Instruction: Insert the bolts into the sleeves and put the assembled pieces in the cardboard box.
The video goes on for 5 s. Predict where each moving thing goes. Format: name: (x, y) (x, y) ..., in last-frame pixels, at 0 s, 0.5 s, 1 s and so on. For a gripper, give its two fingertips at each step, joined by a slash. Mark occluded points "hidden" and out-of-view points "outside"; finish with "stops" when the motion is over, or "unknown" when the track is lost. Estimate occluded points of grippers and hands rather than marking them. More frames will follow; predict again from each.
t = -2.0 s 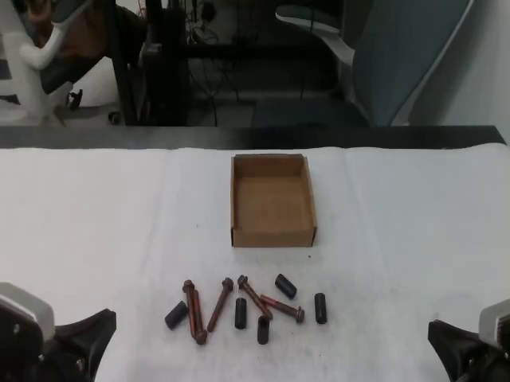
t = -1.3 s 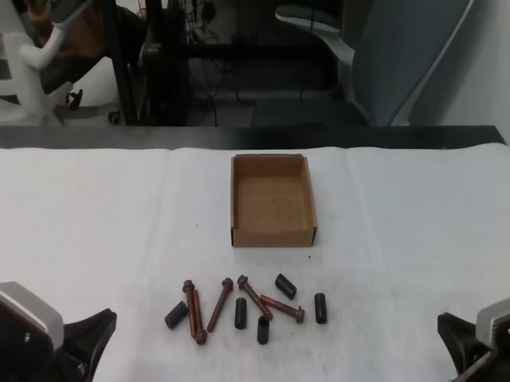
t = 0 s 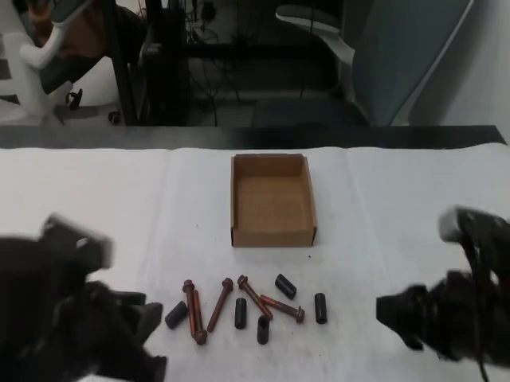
copper-colored bolt: (283, 308) (283, 308) (283, 308) (281, 308) (276, 309) (276, 310) (273, 304) (271, 297) (272, 297) (272, 290) (271, 278)
left gripper: (142, 298)/(159, 309) (170, 296)/(171, 321) (181, 292)/(159, 329) (181, 293)/(158, 326) (180, 296)/(159, 325) (180, 297)/(162, 327) (178, 305)/(162, 330) (174, 317)/(160, 337) (166, 324)/(152, 343) (170, 299)/(164, 313) (190, 257)/(201, 266)
right gripper: (378, 307)/(414, 291) (335, 302)/(339, 274) (329, 311)/(305, 289) (324, 322)/(298, 291) (308, 354)/(278, 298) (319, 358)/(286, 306) (306, 343)/(280, 298) (289, 328)/(273, 290) (292, 321)/(278, 291) (294, 303)/(285, 286) (286, 251)/(281, 240)

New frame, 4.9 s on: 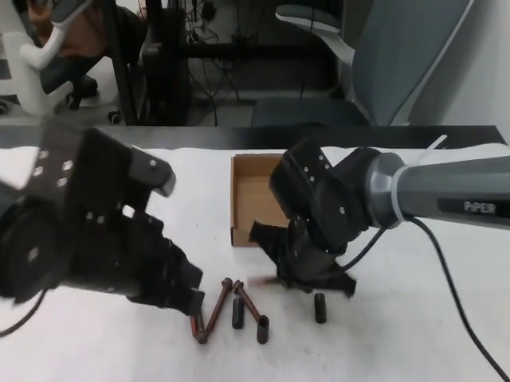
black sleeve: hidden hidden hidden hidden (176, 242) (170, 227) (165, 221) (164, 220) (164, 220) (163, 220) (166, 210)
copper-colored bolt: (271, 280) (271, 272) (271, 272) (271, 272) (271, 272) (271, 272) (271, 272) hidden hidden hidden (352, 357)
left gripper: (190, 266)/(200, 275) (188, 238)/(202, 248) (173, 255)/(188, 267) (165, 255)/(181, 267) (171, 236)/(187, 248) (168, 215)/(184, 228) (162, 210)/(180, 222) (161, 209)/(178, 221) (161, 209)/(178, 221) (160, 209)/(178, 220) (162, 198)/(181, 209)
right gripper: (293, 288)/(285, 276) (272, 173)/(271, 161) (276, 209)/(272, 183) (291, 279)/(287, 247) (294, 291)/(293, 264) (280, 281)/(280, 257) (277, 284)/(276, 262) (298, 299)/(294, 279) (325, 316)/(318, 298) (353, 333)/(343, 318) (373, 371)/(359, 341)

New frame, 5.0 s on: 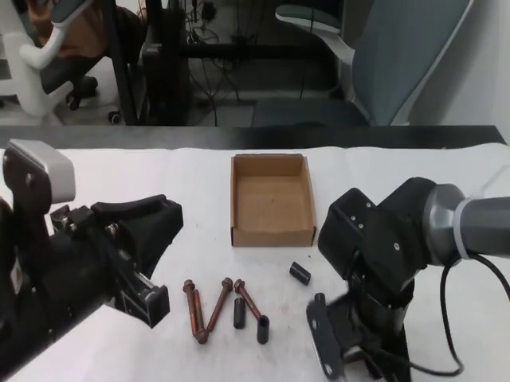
black sleeve: (166, 209) (150, 203) (100, 131) (87, 117) (86, 130) (91, 143) (97, 156) (101, 169) (103, 184) (102, 202) (99, 190)
copper-colored bolt: (352, 357) (352, 357) (352, 357) (331, 323) (317, 298) stops
black sleeve: (300, 273) (300, 273) (300, 273) (297, 269) (294, 263) (294, 263) (294, 263) (294, 263) hidden (294, 263) hidden
black sleeve: (320, 308) (320, 308) (320, 308) (308, 302) (298, 294) stops
left gripper: (163, 197)/(181, 208) (146, 189)/(165, 201) (88, 126)/(118, 132) (74, 110)/(105, 117) (75, 116)/(106, 127) (83, 130)/(111, 142) (88, 144)/(114, 155) (93, 156)/(118, 168) (96, 173)/(121, 183) (95, 190)/(119, 198) (93, 179)/(116, 187)
right gripper: (375, 374)/(359, 342) (395, 293)/(363, 280) (411, 363)/(370, 298) (383, 373)/(350, 325) (356, 359)/(325, 310) (346, 297)/(316, 287) (352, 303)/(323, 305) (342, 287)/(314, 293) (333, 278)/(309, 280) (332, 247)/(306, 253) (342, 285)/(314, 292)

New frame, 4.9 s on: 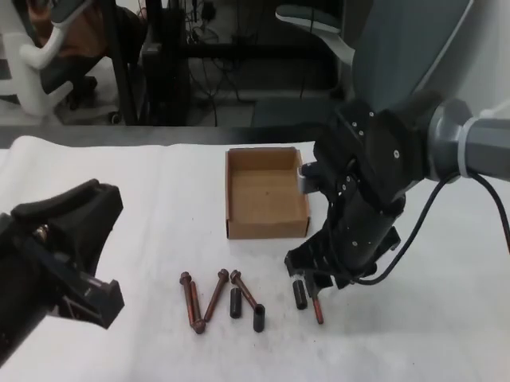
black sleeve: (100, 193) (96, 178) (92, 170) (92, 170) (92, 170) (92, 170) (92, 170) (92, 170) (92, 170) (92, 170) (110, 174)
copper-colored bolt: (315, 295) (315, 295) (315, 295) (315, 295) (315, 295) (315, 295) (315, 295) (315, 295) (316, 295) (317, 295) (302, 265)
left gripper: (94, 182)/(117, 190) (89, 166)/(113, 174) (84, 158)/(109, 167) (84, 158)/(109, 167) (84, 158)/(109, 167) (84, 158)/(109, 167) (84, 158)/(109, 167) (84, 158)/(109, 167) (84, 158)/(109, 167) (84, 158)/(109, 167) (103, 162)/(127, 171)
right gripper: (342, 285)/(314, 293) (342, 286)/(313, 290) (318, 218)/(299, 215) (314, 179)/(298, 175) (310, 140)/(298, 135) (302, 184)/(284, 180) (316, 245)/(290, 250) (342, 275)/(307, 291) (343, 281)/(312, 297) (331, 285)/(312, 294) (307, 257)/(296, 261)

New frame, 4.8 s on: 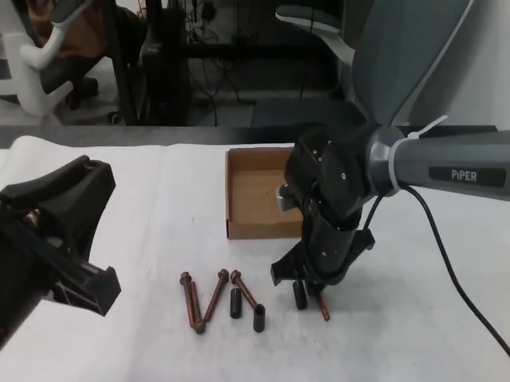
black sleeve: (92, 170) (138, 179) (184, 188) (207, 179) (202, 159) (207, 161) hidden hidden (265, 151) hidden (249, 177)
copper-colored bolt: (318, 295) (278, 220) (239, 144) (214, 98) (211, 100) (210, 107) (209, 140) (220, 162) (265, 139) hidden (254, 159)
left gripper: (84, 158)/(109, 167) (132, 167)/(154, 177) (179, 176)/(198, 187) (203, 166)/(220, 179) (197, 146)/(214, 158) (202, 149)/(219, 161) (200, 147)/(217, 159) (210, 142)/(226, 154) (255, 134)/(267, 141) (242, 149)/(259, 153) (229, 127)/(259, 128)
right gripper: (324, 288)/(312, 292) (283, 210)/(271, 215) (243, 131)/(229, 138) (217, 83)/(203, 92) (215, 83)/(200, 92) (213, 87)/(199, 97) (214, 121)/(200, 131) (242, 153)/(225, 168) (342, 184)/(314, 208) (316, 267)/(297, 249) (310, 276)/(288, 255)

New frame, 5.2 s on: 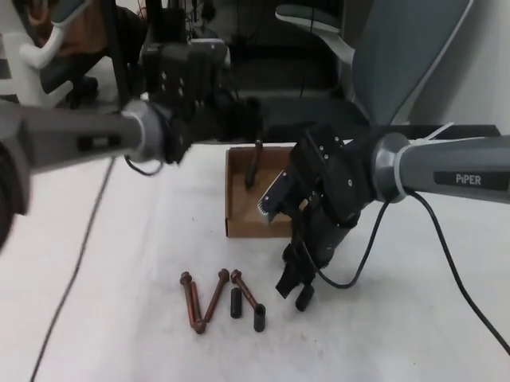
black sleeve: hidden hidden hidden hidden hidden hidden hidden hidden hidden (299, 222) (303, 210)
copper-colored bolt: (187, 298) (187, 298) (187, 299) (187, 299) (182, 296) (190, 291) (198, 291) (196, 292) (190, 102) (268, 128) (301, 138)
left gripper: (223, 110)/(257, 110) (176, 200)/(219, 199) (148, 264)/(194, 260) (148, 286)/(188, 278) (151, 296)/(182, 286) (163, 293)/(193, 283) (164, 298)/(218, 275) (185, 294)/(199, 291) (182, 101)/(196, 103) (261, 122)/(276, 129) (294, 129)/(310, 138)
right gripper: (308, 277)/(287, 255) (319, 269)/(303, 255) (325, 267)/(312, 257) (325, 273)/(312, 263) (325, 277)/(312, 267) (325, 277)/(312, 267) (325, 277)/(312, 267) (325, 277)/(312, 267) (320, 239)/(311, 227) (308, 223)/(297, 233) (308, 205)/(295, 223)

